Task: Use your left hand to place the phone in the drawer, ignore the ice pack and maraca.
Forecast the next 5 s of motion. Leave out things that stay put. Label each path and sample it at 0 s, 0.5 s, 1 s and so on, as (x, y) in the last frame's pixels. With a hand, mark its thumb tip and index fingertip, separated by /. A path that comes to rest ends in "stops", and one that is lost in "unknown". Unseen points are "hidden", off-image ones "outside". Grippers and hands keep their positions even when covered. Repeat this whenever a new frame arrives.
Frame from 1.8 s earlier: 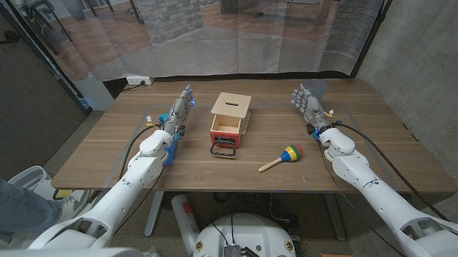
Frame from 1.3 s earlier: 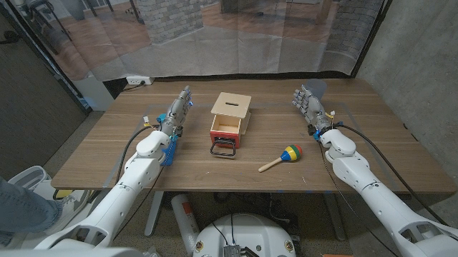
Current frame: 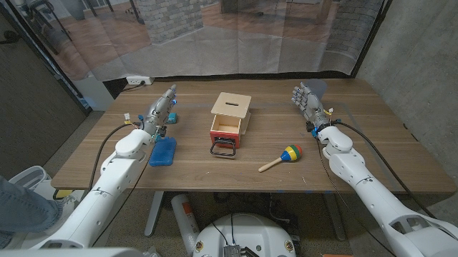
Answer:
left robot hand: (175, 85)/(174, 90) (170, 86)/(169, 90) (166, 86)/(163, 89) (163, 85)/(159, 86) (162, 84)/(155, 83) (162, 85)/(153, 81) (164, 86)/(152, 79) (166, 89)/(153, 79) (168, 92)/(154, 79) (171, 97)/(157, 82) (174, 102)/(161, 86)

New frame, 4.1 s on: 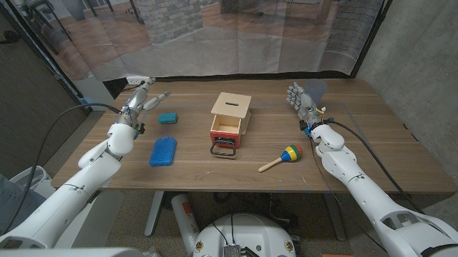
left robot hand: (169, 93)/(154, 79) (172, 98)/(158, 83) (175, 103)/(162, 86) (175, 107)/(165, 89) (174, 109)/(166, 92) (173, 112)/(167, 94) (172, 115)/(167, 98) (171, 118)/(167, 100) (171, 120)/(167, 102) (171, 122)/(167, 103) (172, 124)/(169, 105)

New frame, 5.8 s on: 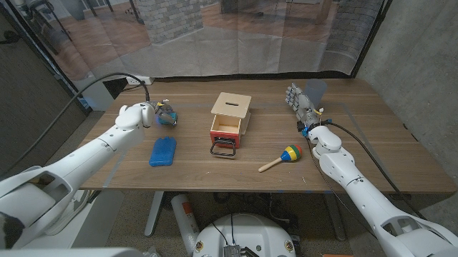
small teal phone: (167, 118) (167, 119) (166, 120) (166, 120) (166, 120) (166, 120) (168, 117) (169, 113) (171, 110) (174, 107) (177, 104)
left robot hand: (175, 123)/(172, 111) (176, 121)/(173, 112) (176, 121)/(174, 112) (176, 121)/(174, 113) (176, 121)/(174, 113) (177, 121)/(175, 114) (178, 118)/(177, 110) (180, 115)/(178, 107) (181, 112)/(180, 104) (183, 109)/(182, 101) (186, 105)/(185, 97)

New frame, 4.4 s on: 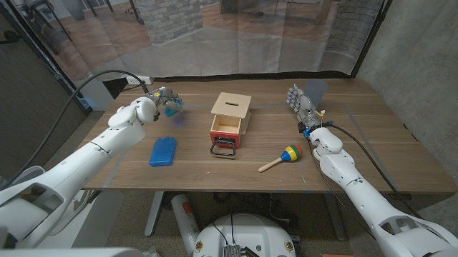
small teal phone: (173, 108) (176, 105) (180, 101) (184, 98) (189, 97) (193, 95) (199, 94) (203, 94) (208, 94) (210, 94) (212, 94)
left robot hand: (182, 110)/(182, 102) (185, 106)/(184, 98) (188, 102)/(187, 93) (192, 98)/(192, 90) (197, 96)/(197, 88) (201, 94)/(201, 86) (205, 93)/(206, 85) (210, 94)/(211, 85) (214, 94)/(216, 85) stops

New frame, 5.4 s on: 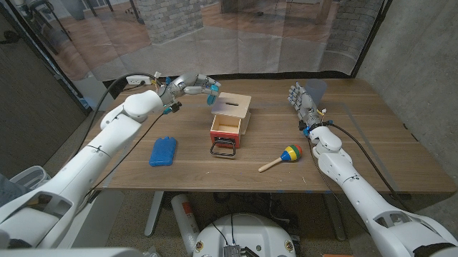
small teal phone: (213, 95) (213, 96) (215, 97) (217, 99) (218, 101) (219, 104) (217, 107) (217, 109) (217, 112) stops
left robot hand: (218, 94)/(220, 85) (219, 95)/(221, 86) (221, 96)/(223, 88) (223, 99)/(225, 90) (224, 101)/(227, 93) (224, 104)/(227, 96) (223, 107)/(226, 98) (223, 109)/(226, 100) stops

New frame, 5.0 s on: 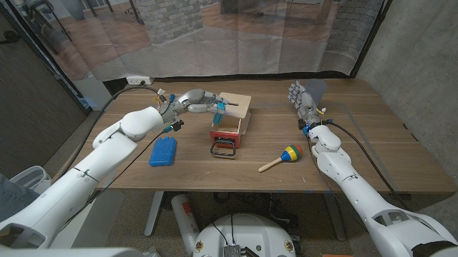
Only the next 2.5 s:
small teal phone: (219, 114) (220, 114) (221, 113) (221, 128) (227, 132) (227, 132)
left robot hand: (225, 111)/(228, 103) (226, 111)/(229, 102) (226, 109)/(229, 100) (224, 107)/(226, 97) (224, 105)/(227, 95) (225, 103)/(228, 93)

